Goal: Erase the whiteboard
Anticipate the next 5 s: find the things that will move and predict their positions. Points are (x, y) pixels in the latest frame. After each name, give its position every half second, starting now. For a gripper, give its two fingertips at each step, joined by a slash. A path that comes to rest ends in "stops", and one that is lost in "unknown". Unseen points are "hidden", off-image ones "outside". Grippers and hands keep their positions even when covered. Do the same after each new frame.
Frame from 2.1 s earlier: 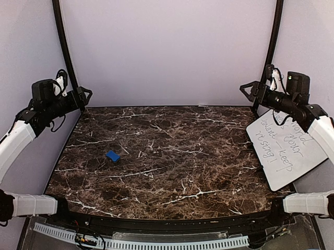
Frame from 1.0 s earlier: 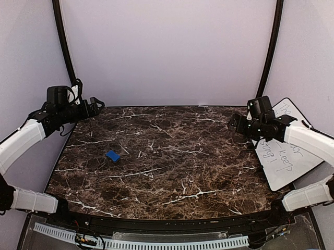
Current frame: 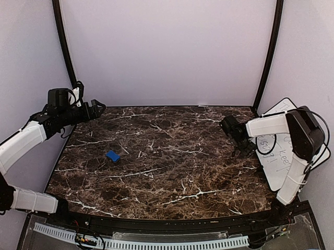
whiteboard with handwriting: (284, 142) (284, 142) (284, 142) (284, 142) (284, 142) (284, 142) (278, 139) (259, 133) (239, 126) (221, 123) (204, 120)
robot's right gripper: (242, 140)/(252, 150) (244, 139)/(252, 147) (247, 140)/(254, 148) (249, 142)/(253, 147) (250, 143)/(253, 145) (250, 143)/(251, 145) (242, 146)/(244, 147) (226, 147)/(227, 148) (208, 146)/(209, 147) (192, 146)/(193, 147) (176, 145)/(177, 145)

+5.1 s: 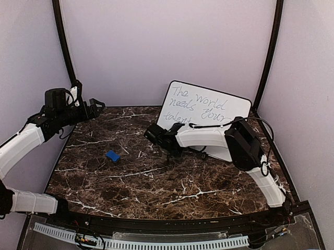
whiteboard with handwriting: (202, 119) (202, 119) (202, 119) (202, 119) (199, 120) (187, 122) stops
robot's left gripper: (90, 110)/(105, 105) (90, 110)/(105, 105) (90, 110)/(105, 105) (90, 110)/(105, 105) (90, 110)/(105, 105) (90, 110)/(105, 105) (90, 109)/(105, 104) (96, 111)/(111, 108) (121, 130)/(139, 133) (142, 146)/(155, 149) (150, 148)/(161, 152)
robot's right gripper: (173, 145)/(176, 146) (179, 145)/(188, 148) (198, 154)/(206, 157) (202, 155)/(208, 157) (201, 157)/(203, 158) (189, 160)/(191, 161) (182, 161)/(193, 161) (162, 148)/(183, 141) (201, 80)/(219, 74) (219, 75)/(235, 72) (222, 81)/(237, 78)

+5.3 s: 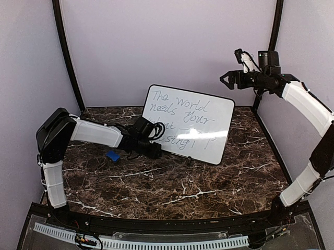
whiteboard with handwriting: (185, 123) (186, 123) (185, 126) (188, 133) (191, 139) (191, 140) (189, 141) stops
robot's left gripper: (153, 150)/(161, 153) (157, 151)/(159, 152) (154, 154)/(156, 155) (153, 162)/(155, 163) (154, 163)/(155, 165) (151, 161)/(155, 166) (147, 158)/(149, 160) (148, 158)/(149, 160) (140, 147)/(150, 157) (115, 129)/(133, 139) (107, 128)/(119, 146)
robot's right gripper: (221, 79)/(235, 76) (218, 81)/(231, 79) (217, 82)/(228, 84) (211, 88)/(222, 89) (204, 97)/(213, 97) (203, 102)/(211, 103) (206, 100)/(215, 101) (207, 103)/(214, 105) (205, 105)/(213, 107) (211, 95)/(220, 96) (205, 86)/(214, 85)

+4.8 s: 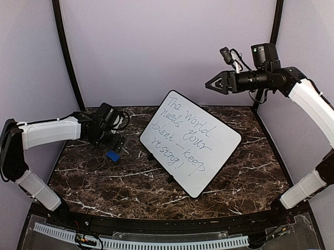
blue eraser: (113, 156) (113, 156) (113, 156) (113, 156) (114, 154) (114, 153) (116, 152) stops
robot's left gripper: (104, 133)/(122, 144) (112, 131)/(116, 151) (116, 141)/(115, 159) (113, 147)/(112, 163) (119, 145)/(119, 156) (123, 143)/(128, 154) (112, 138)/(119, 150) (112, 145)/(117, 155) (114, 150)/(117, 154) (115, 149)/(118, 153) (114, 147)/(119, 155)
robot's right gripper: (207, 85)/(216, 84) (203, 90)/(212, 89) (204, 92)/(213, 91) stops

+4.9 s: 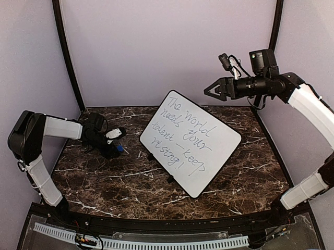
blue eraser: (117, 151) (117, 150) (116, 150) (116, 151) (115, 150) (114, 148) (112, 146) (112, 145) (113, 145) (120, 148) (127, 151)
robot's left gripper: (114, 147)/(119, 155) (114, 147)/(118, 152) (114, 149)/(119, 154) (113, 150)/(119, 156) (113, 151)/(118, 156) (111, 141)/(118, 148) (100, 138)/(110, 145) (97, 134)/(108, 140) (96, 133)/(106, 138) (104, 139)/(113, 145) (110, 145)/(119, 152)

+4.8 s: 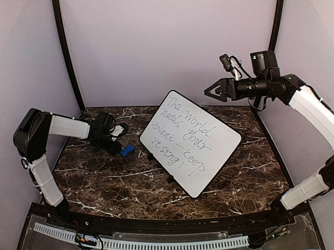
blue eraser: (127, 151) (127, 151) (127, 151) (128, 151) (128, 151) (128, 151) (128, 150) (130, 147) (140, 128) (149, 108) (157, 94)
robot's left gripper: (111, 144)/(120, 151) (108, 133)/(121, 138) (116, 140)/(131, 145) (123, 149)/(132, 153) (124, 150)/(132, 153) (125, 150)/(132, 153) (126, 151)/(131, 153) (126, 147)/(130, 149) (134, 96)/(139, 97) (154, 99)/(158, 101) (155, 95)/(158, 97)
robot's right gripper: (205, 92)/(215, 91) (205, 93)/(215, 91) (205, 95)/(215, 93) (205, 95)/(215, 94) (204, 96)/(215, 94) (204, 96)/(215, 94) (204, 96)/(215, 94) (204, 96)/(215, 94) (204, 90)/(216, 88) (198, 95)/(210, 93) (197, 106)/(206, 105)

